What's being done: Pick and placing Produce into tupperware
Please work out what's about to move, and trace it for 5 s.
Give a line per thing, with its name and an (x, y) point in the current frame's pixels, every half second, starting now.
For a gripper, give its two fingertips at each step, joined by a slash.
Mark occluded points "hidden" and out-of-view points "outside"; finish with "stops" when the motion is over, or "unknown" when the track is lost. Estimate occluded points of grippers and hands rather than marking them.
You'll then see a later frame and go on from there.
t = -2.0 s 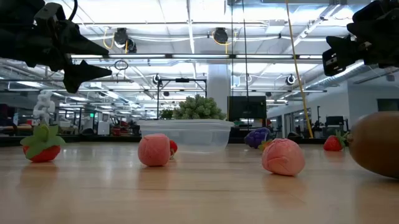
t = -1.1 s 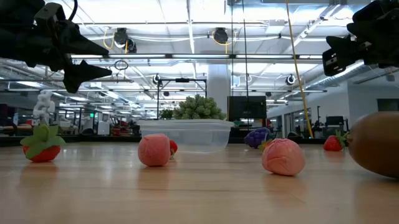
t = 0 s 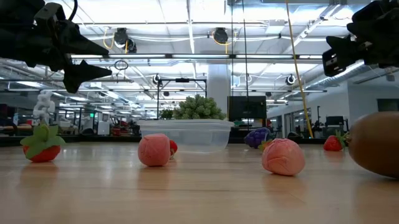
robot's left gripper: (112, 73)/(109, 54) (113, 74)/(111, 57) (113, 75)/(112, 56) (116, 37)/(108, 11) outside outside (73, 34)/(82, 31) (83, 32)/(93, 29) (86, 31)/(96, 28) stops
robot's right gripper: (347, 41)/(329, 53) (341, 28)/(324, 39) (330, 18)/(316, 29) outside outside outside/(266, 3) (271, 32)/(269, 40) (279, 70)/(280, 74) (257, 79)/(260, 85) (256, 114)/(259, 115) (255, 127)/(258, 127)

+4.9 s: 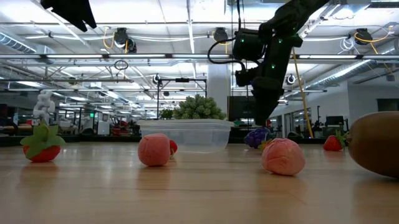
purple grape bunch: (259, 138) (259, 138) (259, 138) (259, 138) (258, 138) (258, 138) (258, 138) (254, 119) (224, 78) (198, 92) (197, 109)
robot's right gripper: (257, 126)/(260, 126) (251, 125)/(255, 127) (253, 127)/(257, 129) (259, 147)/(262, 147) (252, 145)/(254, 145) (254, 146)/(256, 145) (255, 146)/(256, 145) (254, 132)/(255, 132) (211, 68)/(211, 77) (192, 100)/(191, 104) (194, 117)/(192, 118)

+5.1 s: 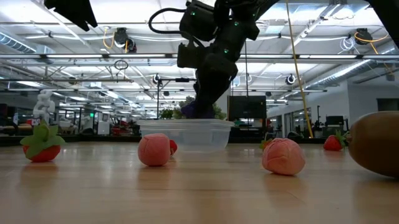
purple grape bunch: (198, 112) (198, 116) (199, 122) (198, 127) (197, 132) (196, 136) stops
robot's left gripper: (89, 31)/(96, 27) (89, 31)/(96, 27) (88, 31)/(96, 27) (88, 31)/(96, 27) (88, 31)/(96, 27) (87, 33)/(94, 27) (98, 56)/(100, 45) (33, 69)/(15, 51) (14, 99)/(6, 89) (45, 127)/(21, 133) (46, 130)/(4, 138)
robot's right gripper: (195, 118)/(193, 119) (195, 120)/(194, 122) (195, 129)/(193, 130) (193, 129)/(192, 130) (192, 127)/(189, 126) (201, 74)/(198, 73) (253, 55)/(247, 60) (263, 59)/(255, 62) (214, 56)/(218, 61) (217, 54)/(222, 58) (210, 47)/(216, 53)

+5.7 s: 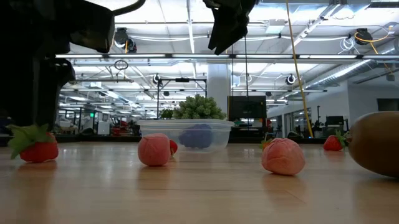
strawberry with large green leaves: (35, 145) (26, 147) (26, 147) (27, 147) (27, 147) (31, 144) (47, 129) (65, 106) (96, 84) (139, 83) (164, 90)
robot's left gripper: (45, 135)/(24, 131) (36, 137)/(24, 138) (34, 138)/(18, 137) (26, 158)/(1, 168) (27, 162)/(3, 173) (33, 160)/(15, 170) (40, 160)/(30, 166) (66, 111)/(62, 110) (97, 97)/(95, 96) (146, 83)/(147, 81) (166, 107)/(168, 106)
robot's right gripper: (210, 49)/(216, 54) (210, 49)/(216, 54) (210, 49)/(216, 54) (210, 49)/(216, 54) (207, 47)/(214, 53) (205, 45)/(212, 51) (205, 46)/(212, 51) (206, 44)/(212, 50) (230, 54)/(235, 54) (242, 47)/(247, 47) (244, 47)/(249, 48)

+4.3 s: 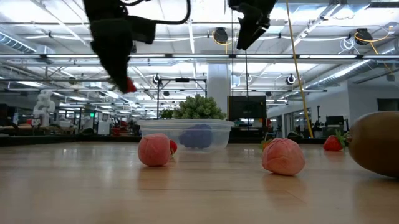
strawberry with large green leaves: (123, 84) (163, 82) (167, 103) (170, 118) (171, 129) (170, 137) stops
robot's left gripper: (126, 93)/(126, 92) (165, 89)/(167, 88) (169, 126)/(170, 126) (173, 132)/(176, 132) (175, 136)/(178, 136) (175, 136)/(178, 136) (160, 106)/(161, 105) (151, 94)/(147, 87) (168, 98)/(166, 95) (168, 124)/(168, 126) (171, 126)/(171, 128)
robot's right gripper: (238, 49)/(243, 50) (243, 47)/(248, 48) (244, 47)/(249, 48) (244, 47)/(249, 48) (244, 47)/(249, 48) (244, 47)/(249, 48) (249, 49)/(253, 50) (256, 55)/(260, 54) (255, 54)/(261, 54) stops

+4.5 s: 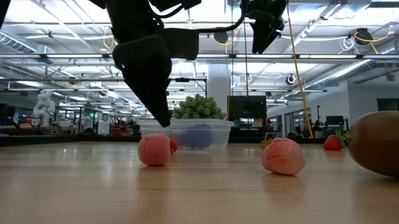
small red strawberry: (168, 148) (168, 148) (168, 148) (168, 148) (168, 148) hidden hidden (150, 148) hidden hidden hidden
robot's left gripper: (168, 124)/(168, 126) (171, 126)/(171, 128) (167, 127)/(167, 127) (170, 126)/(169, 126) (173, 140)/(174, 142) (171, 151)/(171, 155) (168, 152)/(168, 157) (158, 152)/(158, 156) (152, 151)/(153, 156) stops

